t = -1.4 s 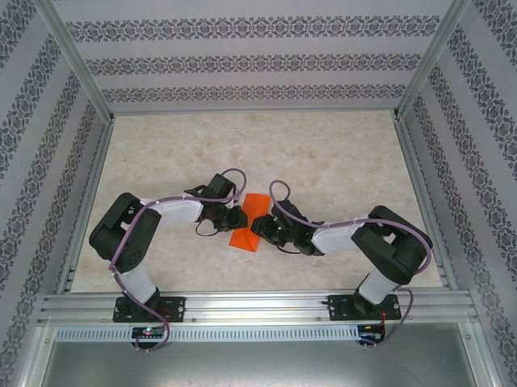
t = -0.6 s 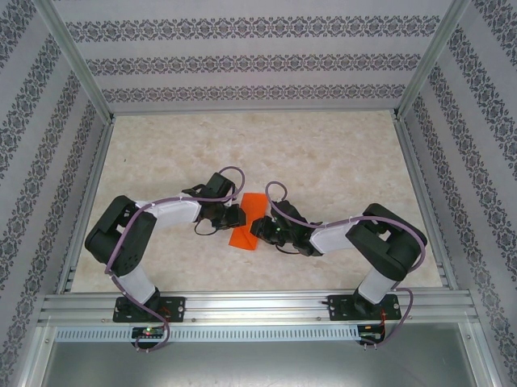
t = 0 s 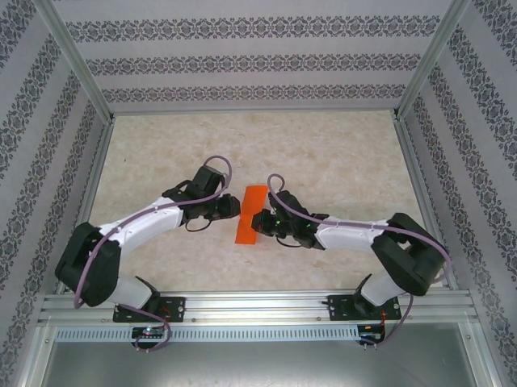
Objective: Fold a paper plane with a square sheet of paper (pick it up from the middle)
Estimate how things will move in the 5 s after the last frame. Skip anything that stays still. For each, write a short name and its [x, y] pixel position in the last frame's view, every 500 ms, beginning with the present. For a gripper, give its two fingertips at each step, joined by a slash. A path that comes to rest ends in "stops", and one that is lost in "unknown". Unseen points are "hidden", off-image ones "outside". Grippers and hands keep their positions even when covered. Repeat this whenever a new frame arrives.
orange paper: [251, 214] [252, 215] [254, 216] [250, 218] [242, 221] stops
robot's left gripper: [232, 212]/[238, 210] [210, 203]/[218, 201] [183, 203]/[193, 199] [171, 210]/[182, 205] [185, 223]/[198, 219] [191, 236]/[205, 233] [200, 236]/[214, 233] [215, 232]/[226, 230] [217, 226]/[229, 223] [217, 223]/[232, 221] [221, 229]/[237, 229]
robot's right gripper: [252, 224]/[252, 224] [290, 202]/[290, 202] [280, 218]/[280, 218] [233, 231]/[242, 228] [248, 226]/[262, 226] [279, 238]/[292, 242] [274, 239]/[287, 243] [260, 224]/[272, 229] [245, 211]/[255, 215] [247, 210]/[256, 214] [246, 211]/[249, 213]

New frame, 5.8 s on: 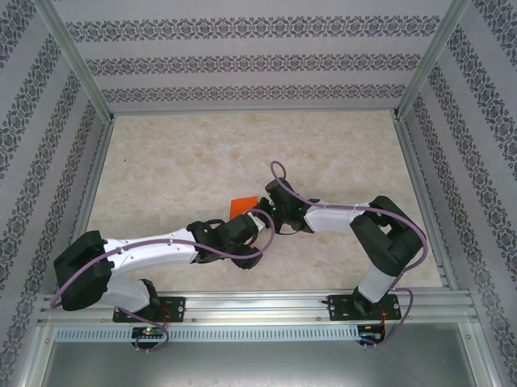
robot's left gripper: [239, 241]/[255, 255] [240, 241]/[248, 248] [243, 242]/[243, 242] [241, 244]/[242, 244] [240, 241]/[240, 241] [237, 240]/[237, 240] [235, 236]/[236, 236] [237, 234]/[237, 234] [233, 237]/[234, 237] stops
robot's right gripper: [250, 218]/[251, 219] [250, 218]/[251, 219] [251, 218]/[256, 222] [252, 203]/[254, 204] [246, 208]/[248, 209] [249, 214]/[252, 214] [251, 216]/[253, 217] [255, 217]/[258, 218] [263, 219]/[266, 219] stops

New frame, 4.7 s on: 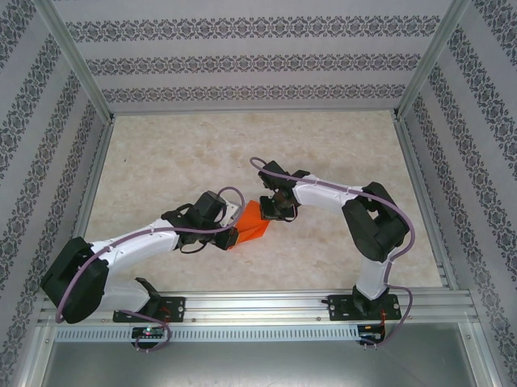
robot's left gripper: [235, 238]/[236, 239] [235, 239]/[235, 239] [235, 239]/[236, 239] [230, 232]/[231, 233] [236, 237]/[237, 237] [253, 239]/[253, 239] [255, 238]/[256, 238] [252, 234]/[253, 234] [248, 229]/[249, 229] [248, 227]/[249, 228] [244, 233]/[245, 234]
robot's right gripper: [265, 218]/[269, 219] [265, 217]/[270, 217] [260, 211]/[265, 211] [256, 206]/[261, 206] [257, 208]/[262, 208] [260, 214]/[264, 215] stops

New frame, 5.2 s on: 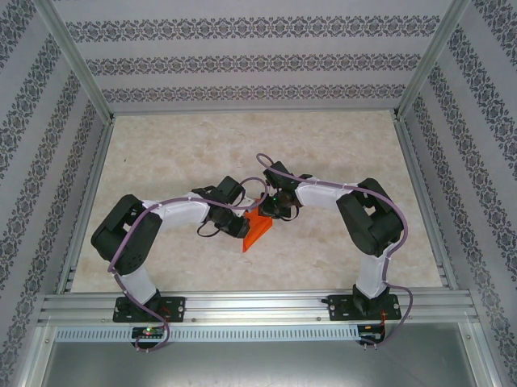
robot's right gripper: [261, 215]/[264, 215] [262, 214]/[264, 215] [263, 211]/[266, 212] [262, 200]/[265, 201] [265, 204]/[267, 205] stops

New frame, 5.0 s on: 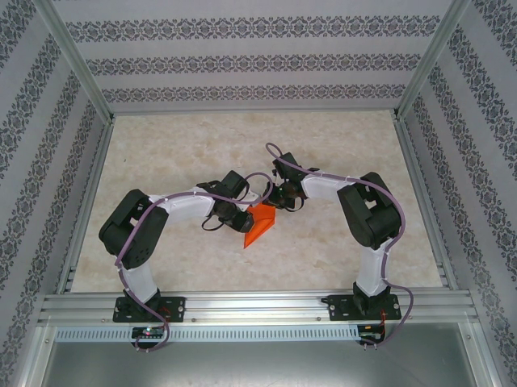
robot's right gripper: [264, 204]/[267, 204] [264, 203]/[267, 204] [264, 203]/[266, 204] [264, 203]/[267, 204] [279, 199]/[280, 199] [256, 223]/[256, 223] [255, 224]/[255, 224] [256, 227]/[257, 228] [259, 223]/[260, 223] [263, 225]/[264, 225] [269, 221]/[270, 221]

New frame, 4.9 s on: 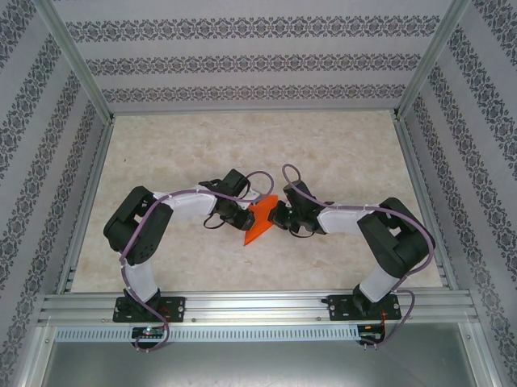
robot's left gripper: [247, 225]/[250, 226] [248, 225]/[250, 226] [247, 225]/[250, 226] [248, 224]/[250, 226] [247, 224]/[251, 226] [242, 215]/[249, 218] [253, 236]/[257, 237] [252, 239]/[256, 239] [251, 241]/[255, 241] [249, 241]/[254, 241] [244, 241]/[247, 241]
robot's right gripper: [269, 219]/[269, 220] [270, 218]/[270, 218] [257, 220]/[257, 220] [259, 220]/[260, 221] [259, 225]/[260, 226] stops

